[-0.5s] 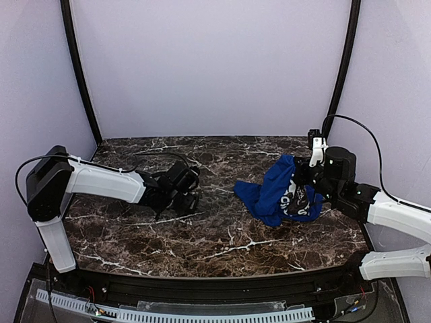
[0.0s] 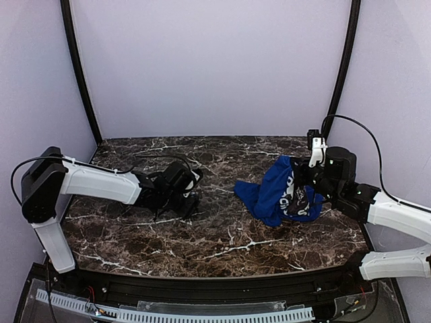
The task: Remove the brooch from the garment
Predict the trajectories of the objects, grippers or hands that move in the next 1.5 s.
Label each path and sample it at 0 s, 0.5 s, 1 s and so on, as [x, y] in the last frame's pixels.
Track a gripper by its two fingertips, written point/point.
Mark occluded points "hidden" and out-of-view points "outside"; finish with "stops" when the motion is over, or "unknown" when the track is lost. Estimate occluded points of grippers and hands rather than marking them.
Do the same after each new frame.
left gripper: [187, 217]/[195, 209] [176, 199]/[183, 189] [161, 183]/[165, 170] [122, 178]/[118, 161]
right gripper: [290, 159]/[292, 164] [293, 154]/[297, 166] [297, 150]/[302, 169] [310, 158]/[309, 178]

